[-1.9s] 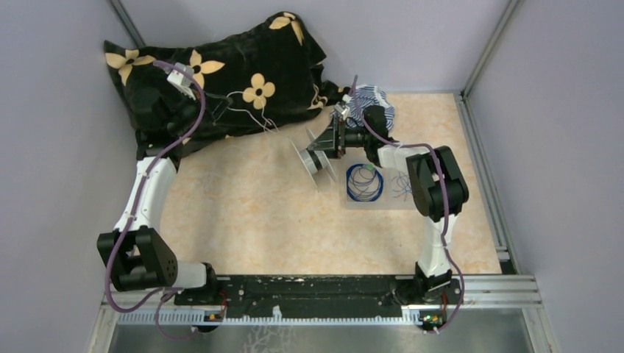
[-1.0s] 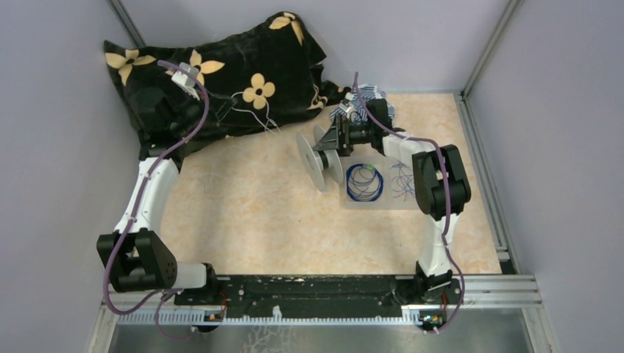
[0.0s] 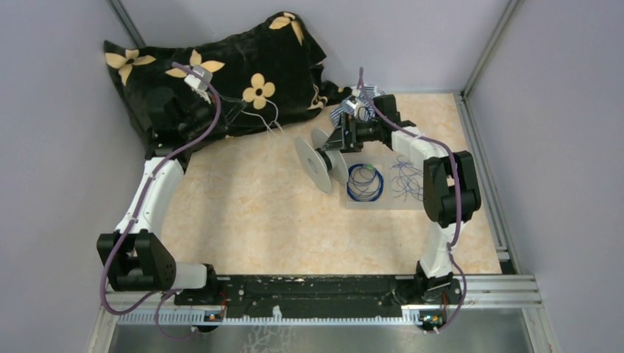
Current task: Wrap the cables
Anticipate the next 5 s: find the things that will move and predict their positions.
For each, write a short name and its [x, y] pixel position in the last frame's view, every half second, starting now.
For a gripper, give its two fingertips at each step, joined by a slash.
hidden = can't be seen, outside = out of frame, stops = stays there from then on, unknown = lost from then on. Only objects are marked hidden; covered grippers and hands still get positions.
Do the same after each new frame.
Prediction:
thin white cable: [262, 114] [274, 119] [288, 122] [300, 124] [303, 122] [305, 121] [309, 126] [312, 133] [313, 137] [314, 141] [314, 143]
robot's left gripper: [246, 102]/[246, 102] [260, 112]/[260, 112] [280, 117]/[280, 117] [291, 120]/[291, 120] [293, 117]/[293, 117] [297, 114]/[297, 114] [305, 118]/[305, 118] [305, 128]/[305, 128] [306, 129]/[306, 129] [306, 132]/[306, 132] [305, 135]/[305, 135]
robot's right gripper: [322, 149]/[333, 151] [327, 145]/[341, 143] [337, 150]/[352, 142] [338, 155]/[354, 147] [339, 157]/[354, 148] [340, 157]/[354, 149] [338, 159]/[349, 152] [331, 153]/[340, 146] [325, 149]/[335, 142] stops

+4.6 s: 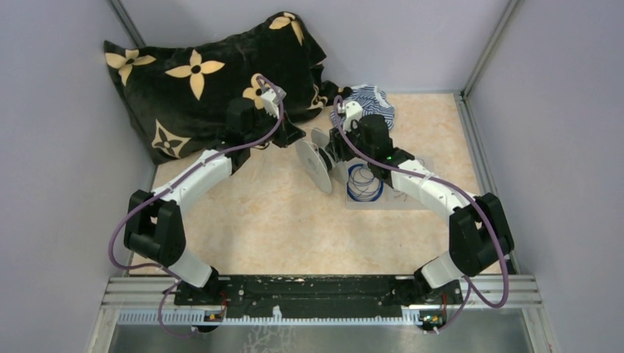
grey cable spool: [322, 160] [322, 160] [322, 160] [322, 160] [321, 160] [327, 150] [340, 135] [345, 136] [346, 138] [347, 139] [358, 139]
thin white cable: [314, 142] [314, 143] [314, 143] [314, 143] [313, 143] [313, 130] [317, 117] [321, 122] [323, 121] [326, 119] [309, 119]
robot's left gripper: [306, 133]/[306, 133] [305, 135]/[305, 135] [305, 135]/[305, 135] [304, 134]/[304, 134] [304, 134]/[304, 134] [299, 111]/[309, 125] [293, 123]/[302, 147] [303, 156]/[306, 177] [311, 161]/[313, 174] [316, 163]/[317, 165] [307, 155]/[307, 155]
robot's right gripper: [326, 148]/[336, 142] [328, 149]/[336, 144] [328, 149]/[335, 145] [331, 150]/[334, 148] [331, 149]/[332, 149] [336, 138]/[337, 138] [356, 119]/[357, 118] [358, 125]/[359, 124] [356, 128]/[357, 128] [363, 124]/[363, 124] [378, 121]/[378, 121]

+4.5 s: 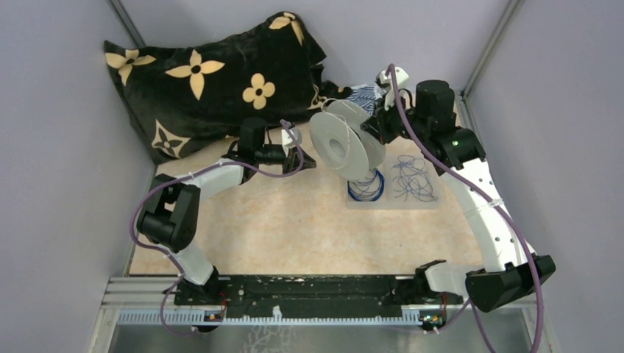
grey cable spool: [347, 139] [358, 139] [370, 139] [363, 134] [354, 126] [361, 112] [378, 94] [391, 82] [385, 101] [379, 121] [369, 140]
thin white cable: [326, 119] [307, 119] [289, 119] [288, 120] [289, 115] [307, 122] [339, 135] [365, 143] [361, 131] [354, 118] [338, 106]
robot's left gripper: [316, 164]/[317, 165] [307, 155]/[307, 155] [254, 109]/[254, 109] [235, 106]/[235, 106] [240, 108]/[240, 108] [270, 131]/[270, 131] [286, 157]/[286, 157] [321, 174]/[321, 174] [352, 175]/[352, 175] [347, 125]/[347, 125] [332, 103]/[332, 103]
robot's right gripper: [363, 124]/[364, 124] [378, 121]/[378, 121] [383, 125]/[384, 124] [379, 130]/[380, 129] [369, 114]/[369, 114] [378, 91]/[379, 91] [399, 73]/[400, 73] [413, 73]/[413, 73] [400, 89]/[401, 89] [394, 109]/[394, 108] [379, 128]/[379, 128]

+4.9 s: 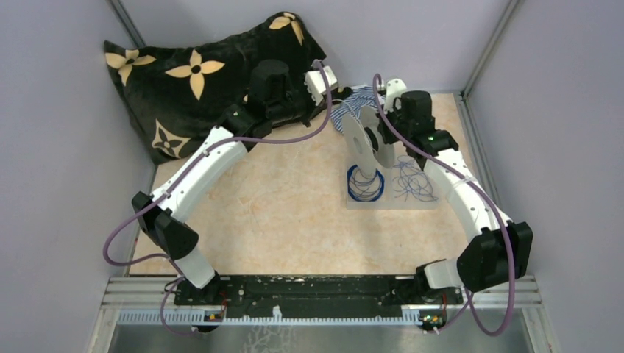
grey cable spool: [370, 140] [363, 137] [357, 134] [357, 119] [360, 110] [361, 111] [362, 110] [366, 104] [371, 102] [376, 119] [374, 134]
thin white cable: [339, 105] [329, 112] [319, 118] [319, 126] [327, 136] [328, 140] [328, 140] [335, 142] [350, 149] [362, 151] [356, 136]
robot's left gripper: [332, 104]/[332, 104] [315, 89]/[315, 89] [303, 117]/[303, 117] [308, 139]/[309, 141] [308, 151]/[314, 163] [305, 154]/[310, 170] [310, 158]/[312, 164] [310, 172]/[310, 172] [335, 202]/[335, 202] [365, 177]/[365, 177] [358, 141]/[358, 141]
robot's right gripper: [380, 127]/[380, 127] [375, 140]/[375, 140] [369, 129]/[370, 129] [373, 106]/[374, 106] [380, 95]/[380, 95] [380, 97]/[380, 97] [379, 98]/[380, 98] [388, 91]/[388, 90] [389, 88]/[390, 88] [390, 107]/[390, 107] [387, 123]/[388, 123]

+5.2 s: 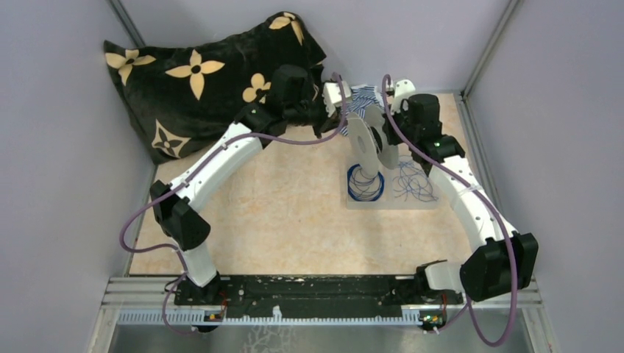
grey cable spool: [372, 140] [366, 138] [360, 136] [359, 128] [363, 118] [366, 111] [369, 107] [372, 103] [375, 100] [382, 104] [385, 114]
thin white cable: [349, 127] [339, 132] [329, 137] [326, 143] [328, 148] [331, 152] [332, 152] [334, 151] [337, 152] [351, 156] [364, 158]
robot's left gripper: [347, 123]/[347, 123] [331, 109]/[331, 109] [319, 129]/[319, 129] [309, 144]/[314, 152] [305, 152]/[312, 168] [308, 162]/[314, 177] [314, 161]/[318, 174] [320, 171]/[322, 180] [321, 186]/[321, 186] [328, 206]/[328, 206] [359, 194]/[359, 194]
robot's right gripper: [384, 127]/[385, 127] [375, 136]/[376, 136] [369, 125]/[369, 125] [379, 113]/[380, 113] [381, 103]/[382, 102] [385, 95]/[385, 94] [388, 89]/[388, 89] [391, 85]/[391, 85] [394, 84]/[395, 83] [402, 76]/[403, 76] [400, 101]/[401, 101]

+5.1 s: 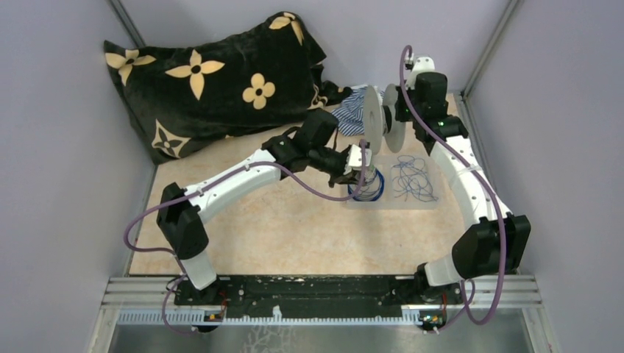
grey cable spool: [384, 119] [384, 130] [381, 146] [374, 152] [365, 134] [367, 128] [369, 123] [370, 125] [370, 125] [374, 117] [377, 102]
thin white cable: [368, 158] [371, 146] [353, 128] [321, 119] [314, 135] [316, 144] [309, 155] [306, 156] [308, 155] [308, 154] [337, 160]
robot's left gripper: [366, 185]/[366, 185] [378, 159]/[378, 159] [362, 126]/[362, 126] [333, 112]/[333, 112] [321, 133]/[321, 133] [319, 136]/[321, 143] [303, 135]/[309, 153] [296, 132]/[302, 152] [302, 138]/[307, 152] [305, 152]/[305, 152] [309, 190]/[309, 190]
robot's right gripper: [398, 104]/[398, 104] [397, 115]/[397, 115] [391, 130]/[392, 130] [384, 134]/[384, 134] [378, 116]/[379, 116] [380, 110]/[380, 110] [384, 105]/[384, 105] [384, 105]/[384, 105] [385, 106]/[385, 105] [388, 101]/[388, 101] [394, 81]/[395, 81]

